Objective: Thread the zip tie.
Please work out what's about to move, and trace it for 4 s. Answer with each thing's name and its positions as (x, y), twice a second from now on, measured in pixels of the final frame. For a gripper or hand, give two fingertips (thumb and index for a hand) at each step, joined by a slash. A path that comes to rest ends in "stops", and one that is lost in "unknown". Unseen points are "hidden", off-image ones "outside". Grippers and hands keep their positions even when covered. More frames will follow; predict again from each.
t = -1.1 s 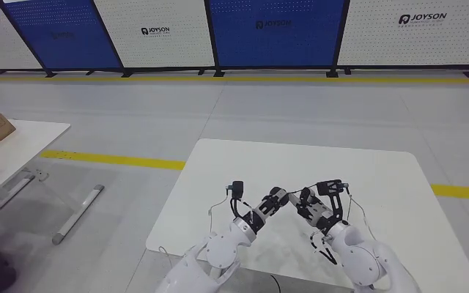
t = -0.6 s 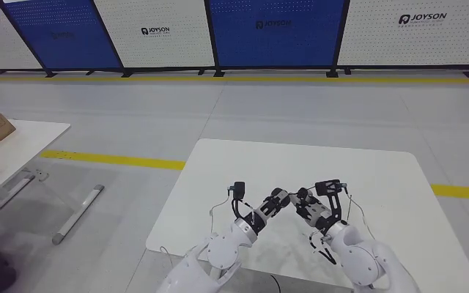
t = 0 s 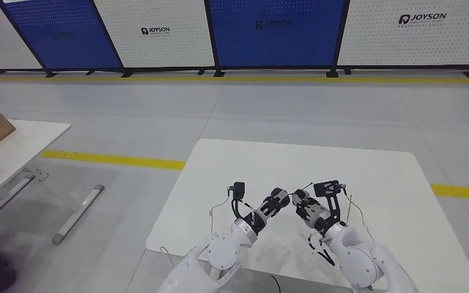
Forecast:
black zip tie: (298, 191) (295, 192) (293, 192) (290, 189) (287, 185) (285, 186) (284, 187) (281, 187) (278, 188)
robot's left gripper: (286, 190)/(286, 190) (286, 189)/(286, 189) (287, 188)/(287, 188) (287, 187)/(287, 187) (281, 181)/(281, 181) (279, 184)/(279, 183) (279, 183)/(279, 183) (275, 183)/(275, 183) (272, 184)/(272, 184)
robot's right gripper: (292, 194)/(292, 194) (290, 197)/(290, 197) (290, 199)/(290, 199) (290, 200)/(290, 200) (298, 196)/(320, 196) (351, 188)/(370, 197) stops

